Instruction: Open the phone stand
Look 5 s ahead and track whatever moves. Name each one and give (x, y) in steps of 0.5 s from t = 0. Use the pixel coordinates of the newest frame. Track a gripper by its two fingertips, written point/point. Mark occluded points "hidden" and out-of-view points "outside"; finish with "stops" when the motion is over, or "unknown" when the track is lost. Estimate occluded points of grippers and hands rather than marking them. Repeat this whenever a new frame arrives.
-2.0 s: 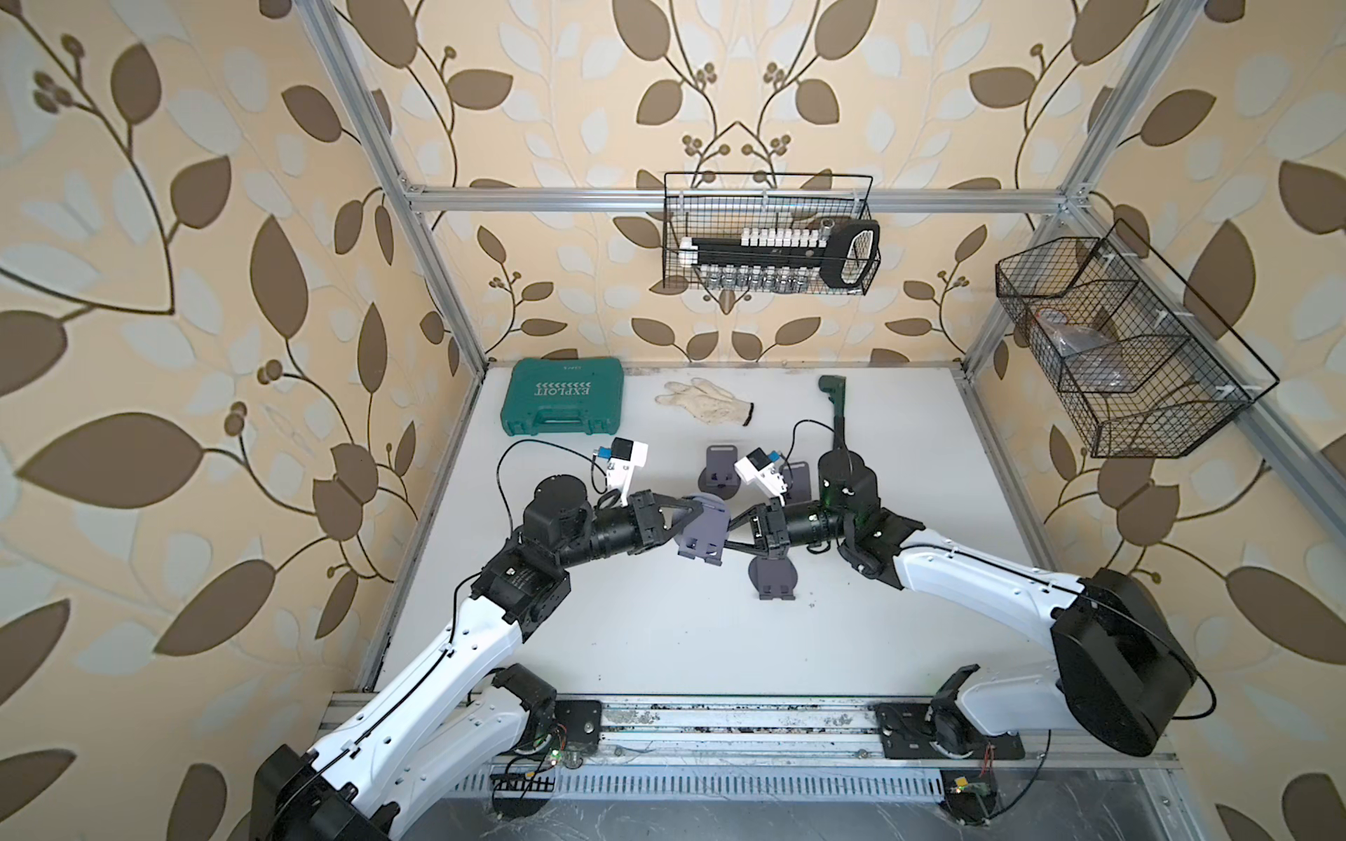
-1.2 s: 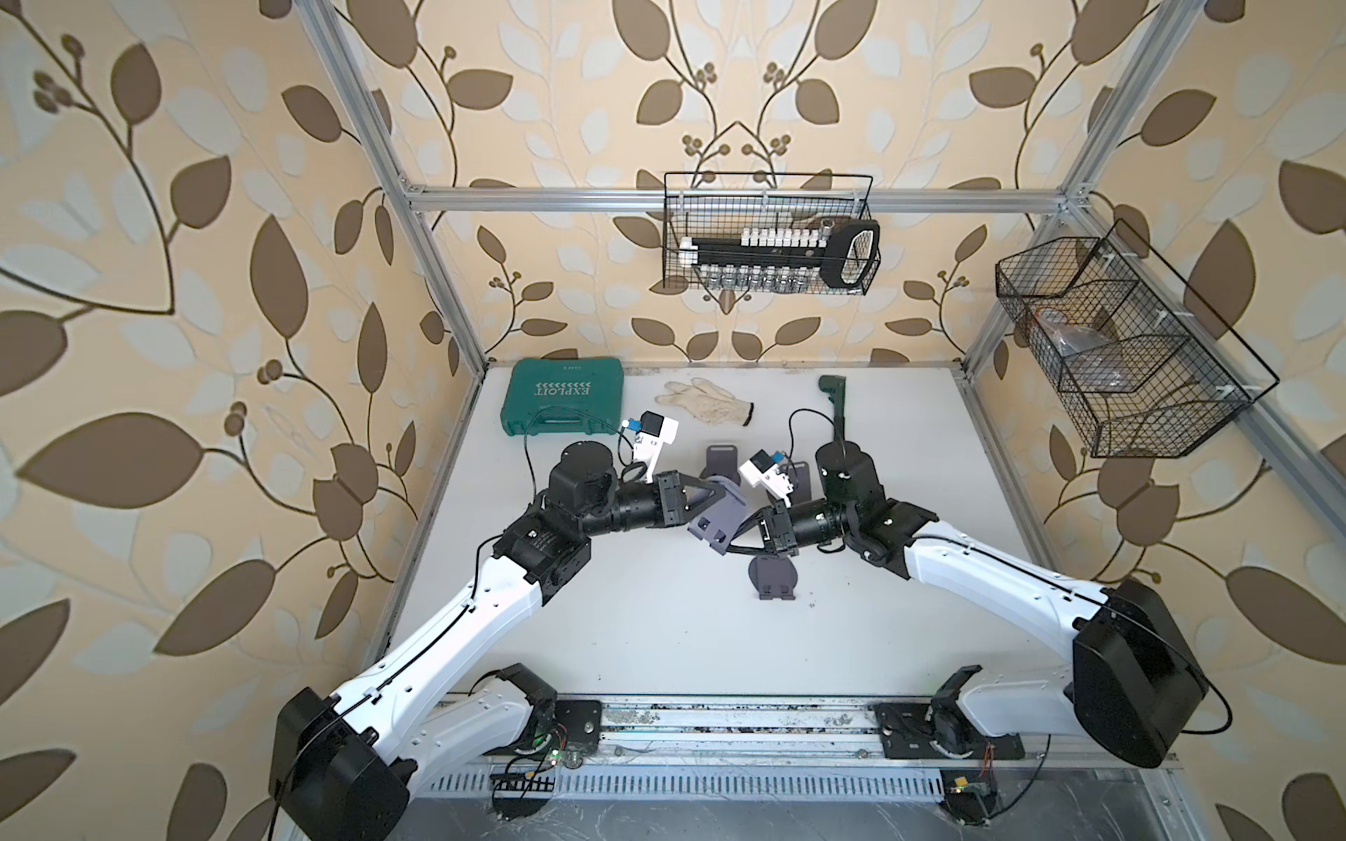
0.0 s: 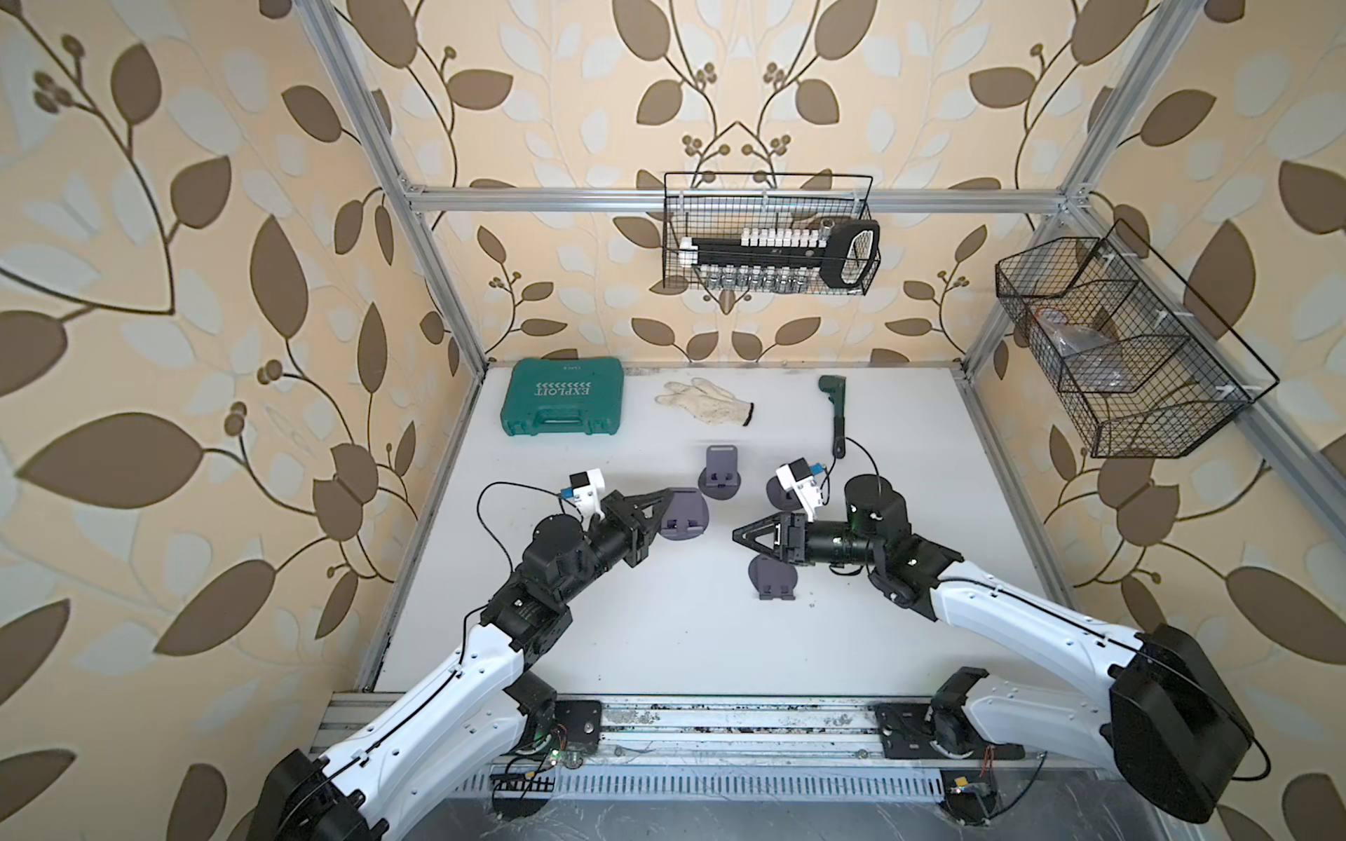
purple-grey folding phone stand: (681, 513) (679, 515) (683, 519) (684, 515) (685, 510) (688, 508) (691, 505) (697, 504) (708, 506) stops
robot's left gripper: (670, 494)/(670, 494) (671, 496)/(671, 496) (672, 498)/(672, 497) (673, 497)/(673, 497) (675, 491)/(676, 491) (680, 489)/(680, 489) (680, 489)/(680, 489) (691, 501)/(696, 487) (710, 496)/(712, 492) stops
robot's right gripper: (735, 536)/(747, 539) (705, 531)/(715, 532) (704, 533)/(713, 532) (712, 544)/(721, 543) (695, 534)/(704, 534) (692, 524)/(698, 524) (693, 519)/(694, 519) (700, 520)/(701, 519) (703, 532)/(703, 531) (722, 520)/(724, 518) (721, 506)/(723, 505)

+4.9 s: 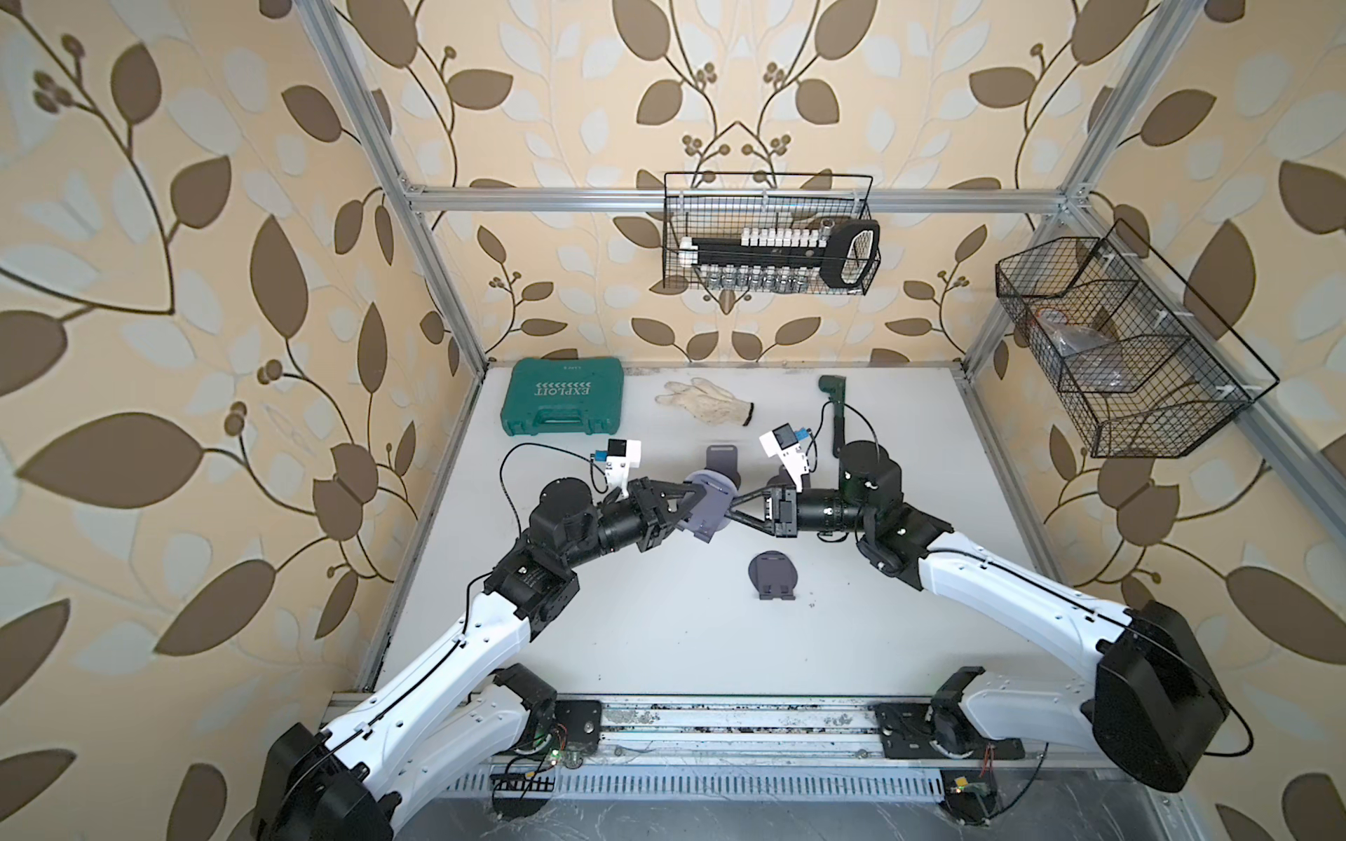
purple-grey folding phone stand: (709, 502) (707, 498) (726, 515) (746, 532) (751, 536) (747, 532) (747, 530) (734, 532) (733, 531) (731, 521) (727, 475)
robot's left gripper: (702, 494)/(704, 491) (701, 491)/(702, 488) (704, 492)/(718, 481) (725, 486)/(739, 486) (730, 502)/(741, 502) (737, 514)/(745, 514) (749, 523)/(749, 523) (737, 521)/(738, 521) (741, 513)/(741, 513) (736, 500)/(737, 500) (714, 452)/(715, 452)
robot's right gripper: (723, 509)/(726, 508) (708, 499)/(708, 499) (748, 486)/(748, 486) (759, 528)/(759, 527) (759, 529)/(758, 529) (754, 527)/(754, 526) (754, 527)/(754, 527) (741, 532)/(740, 532) (736, 537)/(736, 537) (741, 528)/(740, 529) (757, 535)/(757, 536)

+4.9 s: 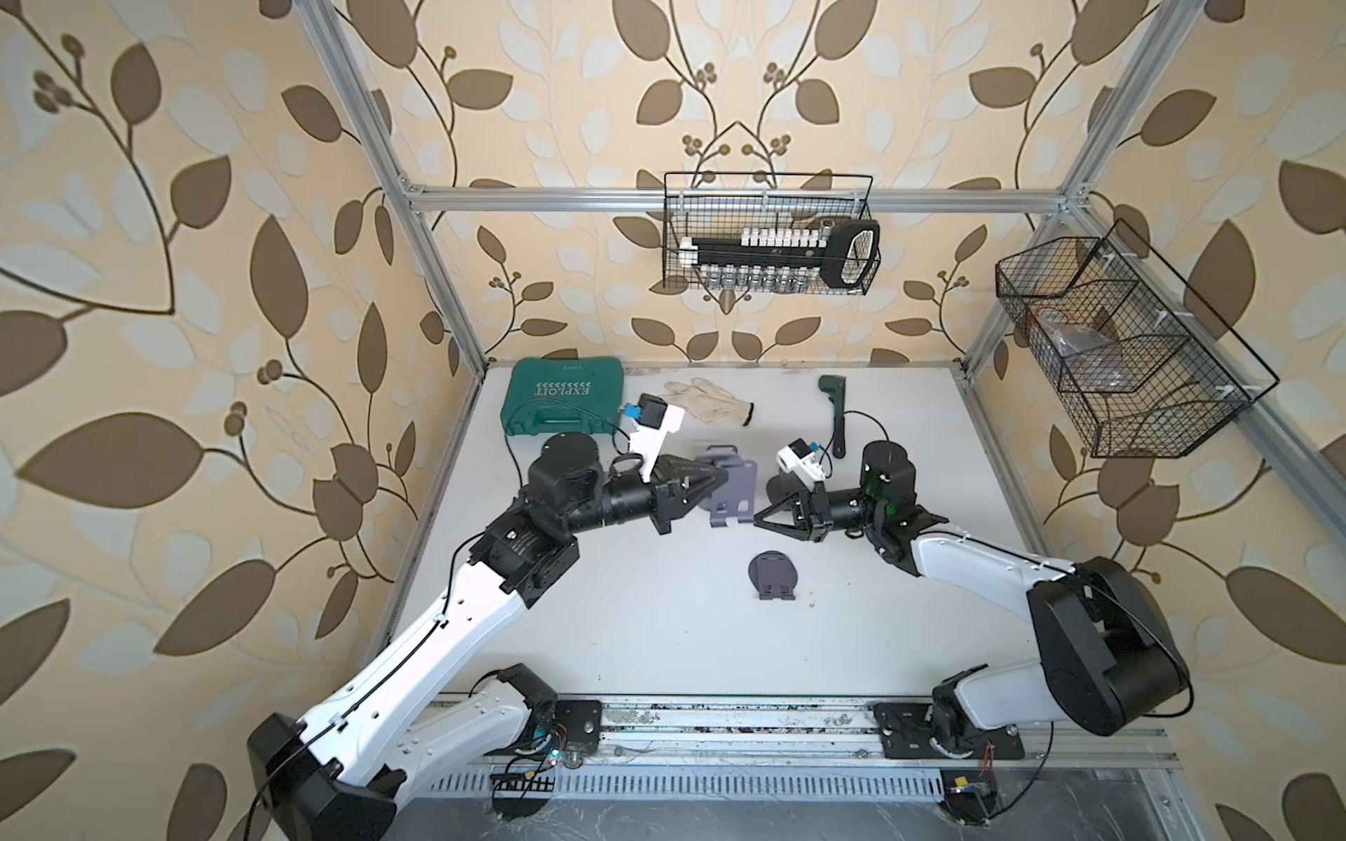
purple-grey folding phone stand: (726, 484) (734, 439) (738, 477) (740, 484) (732, 481) (738, 489) stops
robot's left gripper: (725, 474)/(725, 474) (730, 427)/(731, 427) (737, 453)/(737, 453) (738, 460)/(738, 460) (734, 460)/(734, 460) (739, 469)/(739, 469) stops
robot's right gripper: (754, 521)/(754, 522) (767, 512)/(767, 515) (774, 480)/(775, 496) (758, 472)/(756, 492) (731, 473)/(733, 489) (739, 455)/(739, 477) (715, 473)/(716, 492) (717, 484)/(717, 487) (737, 486)/(739, 504) (748, 491)/(750, 512) (753, 493)/(754, 513)

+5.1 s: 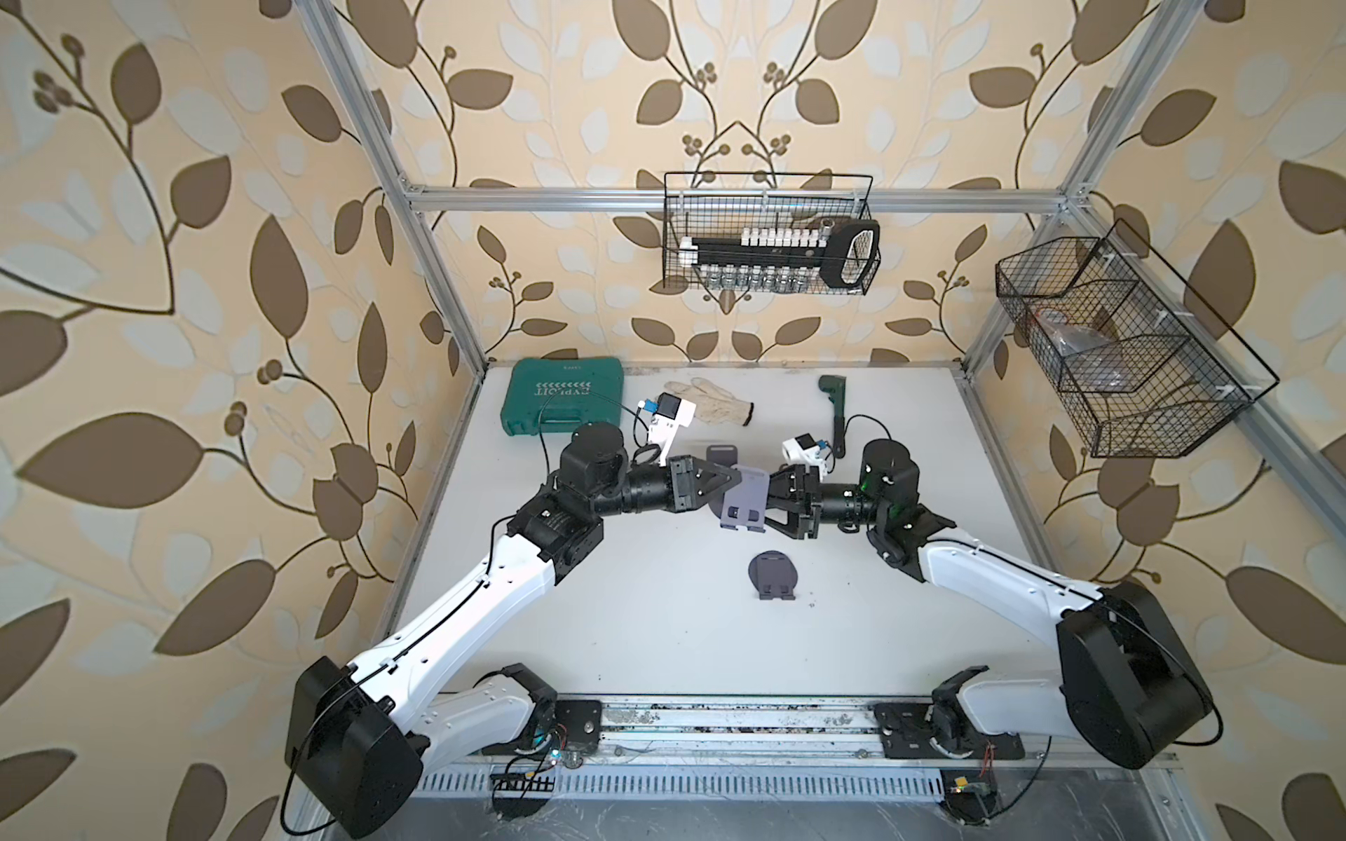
purple-grey folding phone stand: (738, 496) (734, 494) (729, 506) (728, 507) (728, 501) (716, 458) (700, 440) (696, 479) (701, 520) (703, 531) (704, 534)
robot's left gripper: (739, 476)/(740, 476) (738, 473)/(738, 473) (735, 476)/(735, 476) (734, 478)/(734, 478) (727, 470)/(727, 470) (709, 412)/(709, 412) (696, 403)/(696, 402) (685, 454)/(685, 454) (706, 496)/(706, 496) (701, 506)/(701, 506) (689, 512)/(700, 509)
robot's right gripper: (747, 492)/(748, 512) (737, 483)/(737, 485) (731, 495)/(731, 497) (734, 496)/(734, 497) (740, 507)/(741, 507) (734, 550)/(735, 551) (757, 524)/(766, 531) (765, 510)/(776, 517) (795, 504)/(809, 513) stops

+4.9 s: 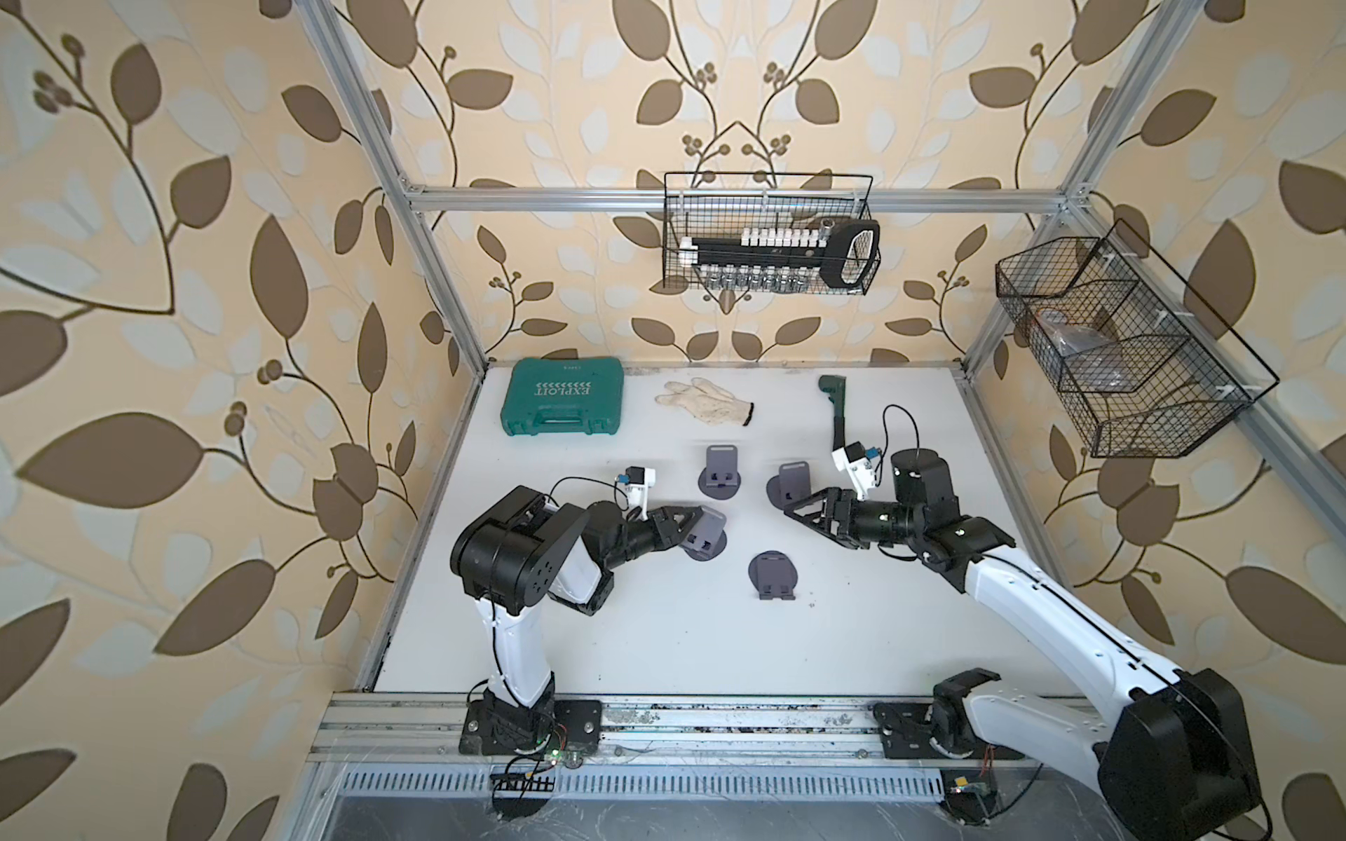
robot's left gripper: (692, 514)/(700, 512) (679, 473)/(697, 472) (747, 551)/(771, 555) (749, 579)/(774, 582) (753, 567)/(777, 568) (759, 558)/(782, 561) (758, 552)/(781, 557) (767, 555)/(788, 561) (774, 562)/(791, 567) (802, 559)/(803, 559) (788, 544)/(788, 544)
robot's right gripper: (788, 510)/(804, 520) (797, 510)/(813, 518) (833, 519)/(849, 531) (833, 531)/(854, 545) (831, 531)/(852, 546) (829, 530)/(850, 544) (829, 529)/(849, 542) (829, 530)/(849, 544) (828, 543)/(847, 556) (828, 544)/(847, 557) (840, 537)/(858, 550)

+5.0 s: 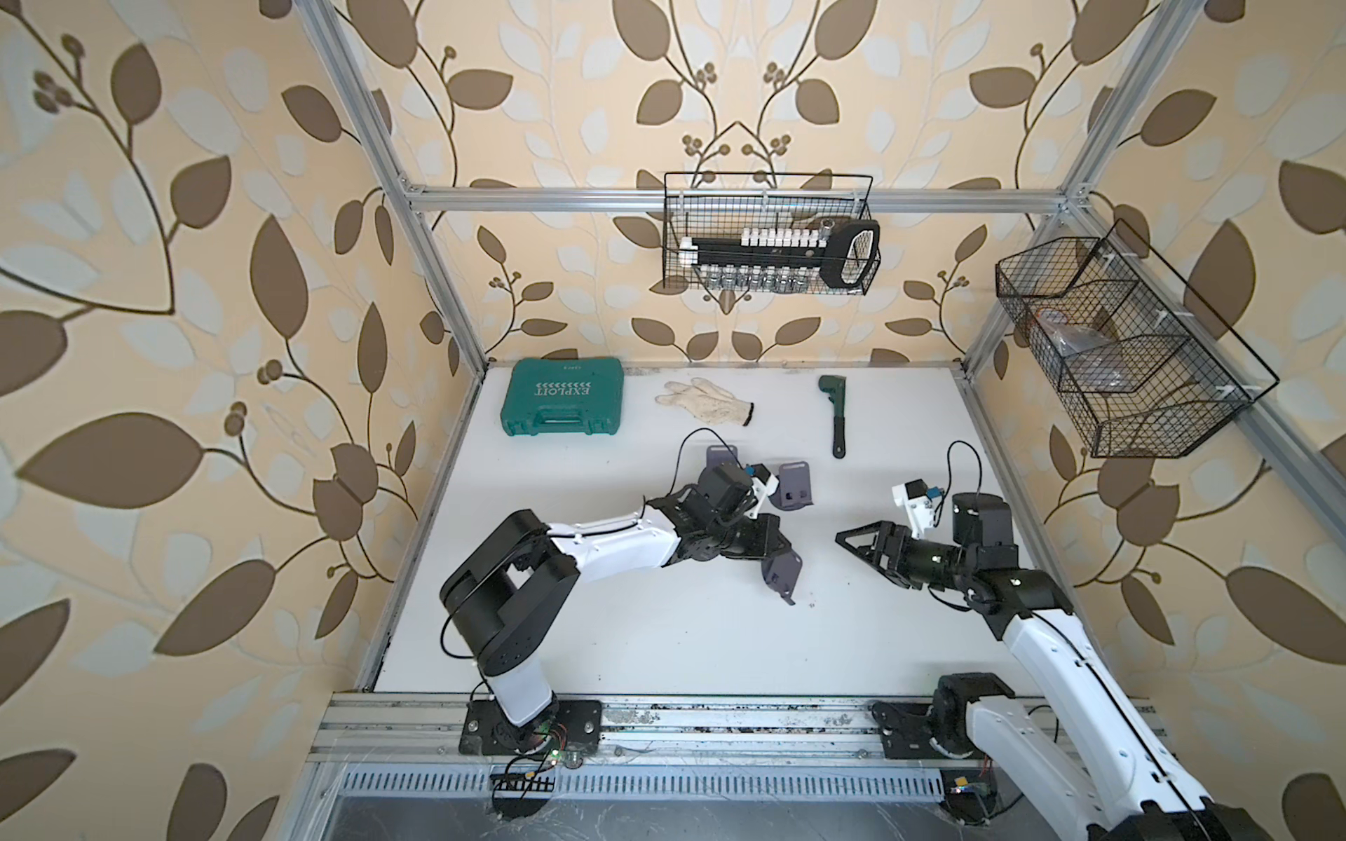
purple-grey folding phone stand: (780, 568) (772, 521) (763, 521) (761, 519) (755, 519) (747, 502) (742, 502) (736, 488) (744, 425) (735, 468) (733, 474)
robot's left gripper: (789, 548)/(789, 548) (773, 495)/(773, 495) (761, 493)/(761, 493) (760, 491)/(760, 491) (756, 492)/(757, 491) (751, 476)/(751, 476) (747, 476)/(747, 476) (740, 468)/(740, 468) (736, 392)/(737, 392) (734, 438)/(734, 438) (728, 447)/(728, 447)
robot's right gripper: (839, 539)/(857, 552) (846, 523)/(855, 532) (812, 550)/(813, 550) (778, 551)/(780, 551) (768, 532)/(772, 531) (762, 512)/(762, 512) (754, 519)/(755, 520) (748, 518)/(748, 518) (766, 574)/(766, 575) (800, 499)/(806, 504) (780, 490)/(785, 501)

